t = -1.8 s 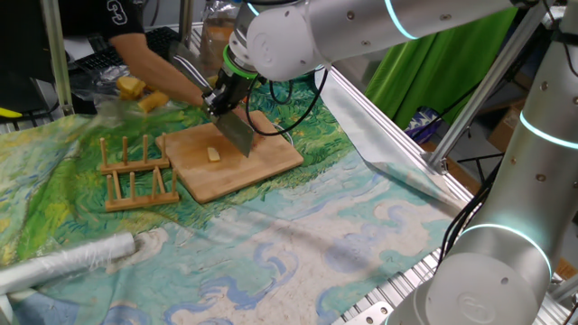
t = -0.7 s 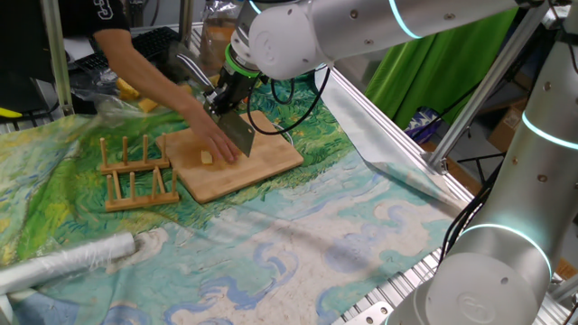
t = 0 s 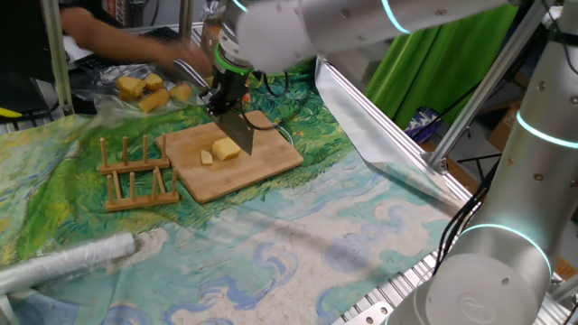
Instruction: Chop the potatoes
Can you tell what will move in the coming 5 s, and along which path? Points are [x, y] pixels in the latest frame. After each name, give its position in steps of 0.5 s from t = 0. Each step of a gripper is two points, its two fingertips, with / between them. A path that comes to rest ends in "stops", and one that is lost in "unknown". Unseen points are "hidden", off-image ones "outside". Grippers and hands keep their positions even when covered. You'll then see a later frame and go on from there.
steel cleaver: [228, 122] [218, 122] [221, 122] [228, 125] [232, 129] [231, 132] [230, 135] [229, 138] [230, 140] [232, 139] [229, 143]
gripper: [215, 119]/[215, 119] [208, 121]/[208, 121] [210, 122]/[211, 122] [219, 124]/[220, 124] [222, 127]/[222, 127] [222, 132]/[222, 132] [221, 135]/[222, 135] [221, 137]/[221, 137] [222, 139]/[222, 139] [223, 137]/[224, 137] [217, 144]/[218, 144]

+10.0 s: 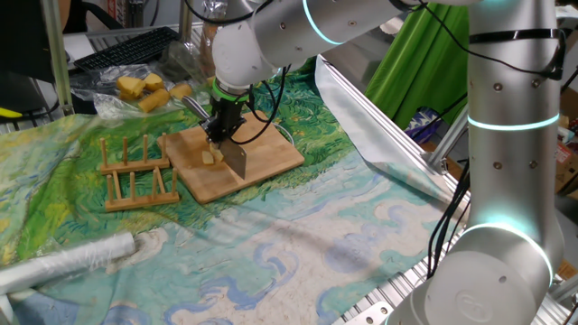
steel cleaver: [224, 147] [223, 148] [223, 148] [222, 144] [226, 140] [229, 135] [232, 135] [231, 137] stops
gripper: [215, 148]/[216, 148] [216, 148]/[216, 147] [215, 148]/[215, 148] [213, 146]/[214, 146] [216, 142]/[217, 142] [220, 137]/[221, 137] [224, 135]/[224, 135] [224, 135]/[225, 135] [219, 143]/[219, 143] stops

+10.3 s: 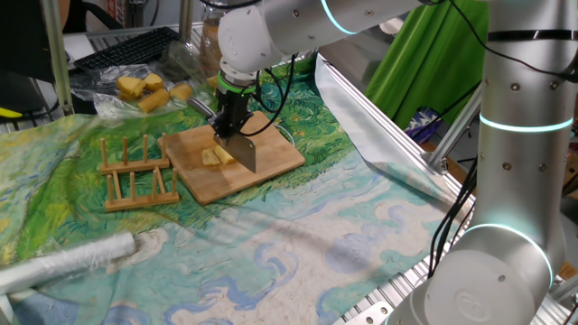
steel cleaver: [232, 144] [231, 149] [230, 152] [230, 151] [230, 150] [231, 148] [233, 147] [238, 143] [243, 140] [248, 136] [253, 133]
large yellow potato chunk: [230, 151] [230, 151] [229, 153] [230, 153] [232, 152] [234, 152] [236, 150] [240, 147] [244, 144] [248, 140] [253, 137]
gripper: [223, 144]/[223, 143] [222, 148]/[223, 147] [221, 152]/[221, 152] [220, 150]/[220, 150] [221, 148]/[222, 148] [222, 148]/[223, 148] [219, 154]/[219, 154] [219, 152]/[219, 151] [224, 147]/[225, 147] [235, 138]/[236, 138] [246, 131]/[247, 131]

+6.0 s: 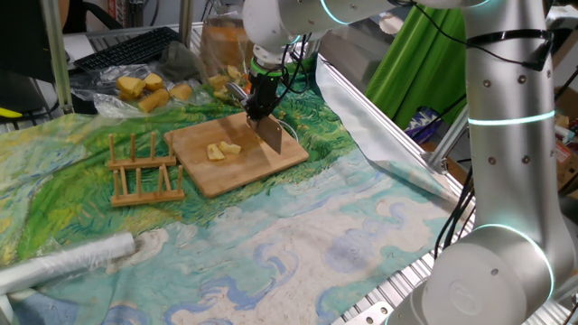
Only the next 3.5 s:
steel cleaver: [263, 125] [247, 135] [227, 143] [216, 151] [215, 150] [216, 147] [220, 136] [224, 126]
gripper: [254, 126]/[254, 126] [240, 134]/[240, 134] [215, 146]/[216, 146] [208, 150]/[208, 150] [208, 150]/[208, 150] [209, 145]/[209, 145] [214, 133]/[214, 133] [216, 126]/[216, 125]

